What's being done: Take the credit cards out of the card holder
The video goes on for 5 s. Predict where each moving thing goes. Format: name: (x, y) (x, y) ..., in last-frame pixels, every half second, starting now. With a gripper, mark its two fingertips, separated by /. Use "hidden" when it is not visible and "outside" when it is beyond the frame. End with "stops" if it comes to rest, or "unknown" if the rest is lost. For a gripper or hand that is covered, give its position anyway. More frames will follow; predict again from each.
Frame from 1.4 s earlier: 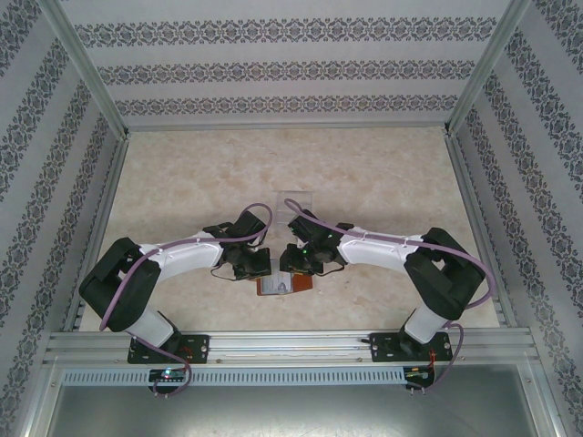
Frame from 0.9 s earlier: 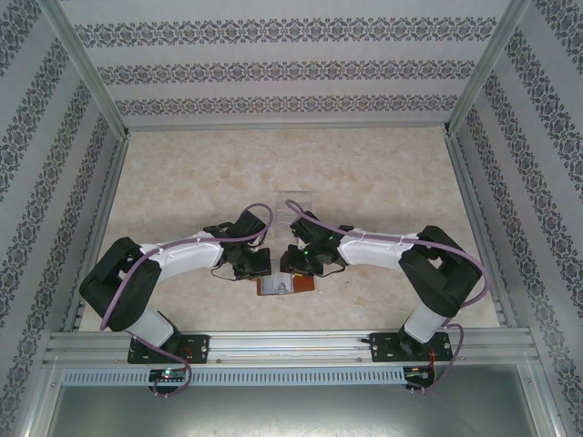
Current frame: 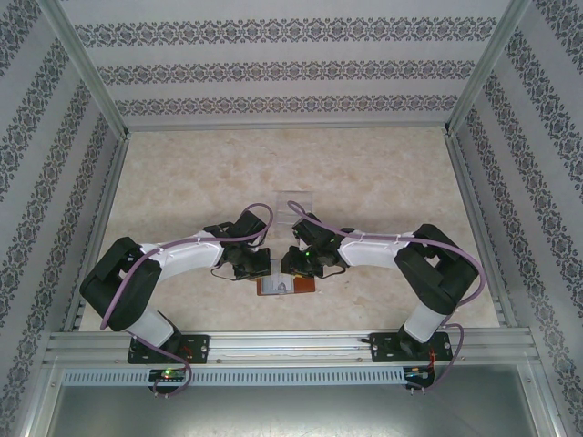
white patterned credit card: (282, 277) (284, 277) (286, 277) (291, 276) (297, 276) (296, 276) (293, 275) (291, 275) (290, 275) (293, 273) (297, 268)
robot's left gripper: (268, 272)/(268, 272) (267, 272)/(268, 272) (267, 272)/(267, 272) (267, 272)/(267, 272) (266, 272)/(267, 272) (266, 272)/(266, 272) (265, 272)/(266, 272) (265, 272)/(265, 272) (260, 273)/(262, 272) (258, 265)/(261, 265) (256, 263)/(259, 263)
robot's right gripper: (283, 270)/(290, 272) (283, 270)/(289, 271) (286, 270)/(290, 271) (293, 268)/(297, 269) (303, 269)/(306, 269) (299, 267)/(304, 268) (293, 266)/(299, 267) (292, 266)/(297, 267) (293, 267)/(295, 267) (298, 267)/(299, 267) (300, 261)/(300, 261)

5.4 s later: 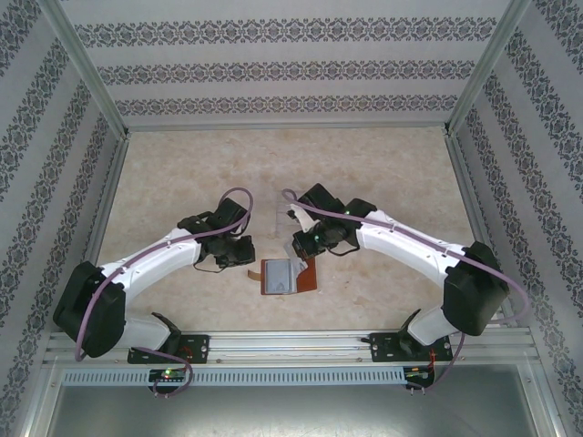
white patterned credit card: (296, 256) (298, 243) (300, 223) (295, 217) (294, 218) stops
robot's left gripper: (249, 257)/(251, 256) (240, 259)/(243, 258) (237, 263)/(240, 263) (235, 262)/(238, 261) (235, 262)/(238, 261) (234, 263)/(237, 262) (235, 264)/(237, 263) (236, 259)/(239, 258) (241, 258)/(244, 258) (255, 257)/(258, 257) (260, 264)/(262, 264)
robot's right gripper: (297, 249)/(297, 249) (299, 238)/(299, 238) (298, 217)/(298, 217) (292, 208)/(292, 208) (292, 216)/(292, 215) (294, 220)/(294, 220) (294, 222)/(294, 221) (293, 214)/(293, 210) (294, 214)/(295, 210) (293, 223)/(298, 219) (291, 231)/(296, 230)

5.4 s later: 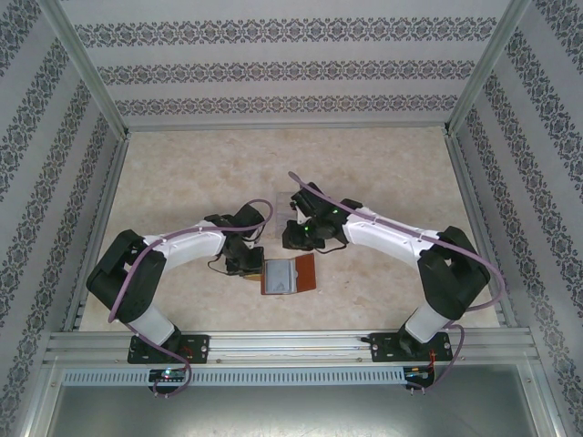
robot's right gripper: (285, 242)/(289, 243) (278, 255)/(284, 255) (269, 264)/(276, 265) (267, 270)/(275, 271) (271, 269)/(286, 270) (279, 269)/(296, 268) (284, 269)/(291, 269) (288, 269)/(292, 269) (303, 269)/(310, 268) (308, 267)/(317, 266) (306, 262)/(313, 261)

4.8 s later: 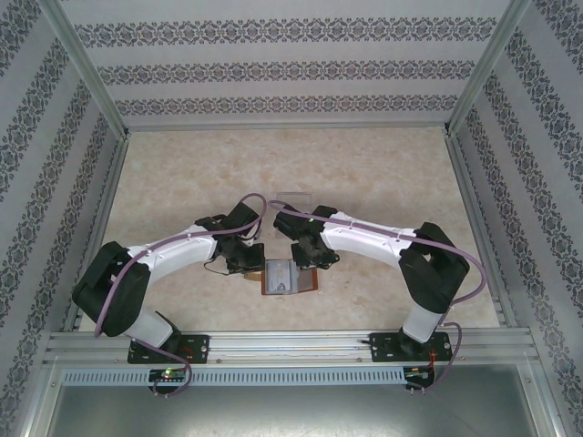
robot's left gripper: (261, 267)/(263, 267) (272, 267)/(273, 267) (275, 270)/(275, 270) stops
robot's right gripper: (307, 264)/(315, 262) (296, 263)/(302, 262) (284, 267)/(289, 268) (283, 270)/(289, 271) (284, 271)/(291, 272) (287, 269)/(294, 270) (289, 270)/(296, 271) (288, 270)/(296, 271) (285, 271)/(292, 272) stops

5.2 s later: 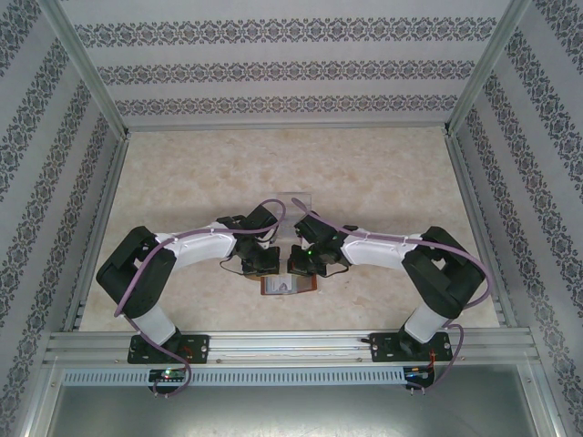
white patterned credit card: (282, 277) (288, 277) (292, 276) (296, 276) (298, 275) (297, 275) (295, 275) (297, 272) (300, 269) (303, 264) (306, 256)
robot's left gripper: (276, 272)/(276, 272) (275, 272)/(275, 272) (274, 272)/(275, 272) (274, 272)/(275, 272) (274, 272)/(275, 272) (274, 272)/(275, 272) (274, 272)/(274, 272) (273, 270)/(274, 270) (273, 267)/(274, 267) (269, 269)/(270, 269) (259, 272)/(260, 272)
robot's right gripper: (290, 270)/(290, 270) (297, 268)/(297, 268) (304, 267)/(305, 267) (307, 267)/(308, 267) (302, 266)/(306, 267) (297, 268)/(300, 268) (297, 269)/(299, 270) (298, 269)/(300, 269) (298, 263)/(300, 263) (308, 260)/(309, 259) (313, 258)/(313, 256)

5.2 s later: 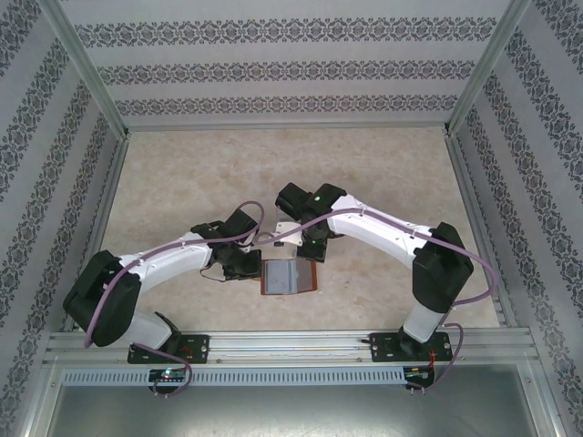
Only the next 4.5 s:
white patterned credit card: (307, 253) (299, 233) (296, 221) stops
robot's left gripper: (258, 273)/(259, 273) (254, 269)/(255, 268) (251, 267)/(252, 267) (249, 264)/(250, 264) (246, 266)/(247, 265) (244, 266)/(245, 266) (243, 267)/(244, 267) (243, 267)/(245, 267) (249, 264)/(250, 263) (255, 264)/(256, 264)
robot's right gripper: (309, 253)/(309, 252) (301, 231)/(301, 230) (298, 217)/(298, 216) (296, 213)/(296, 212) (296, 216)/(296, 215) (295, 219)/(296, 217) (297, 223)/(298, 220) (298, 220)/(298, 217) (294, 218)/(295, 215) (288, 230)/(290, 230)

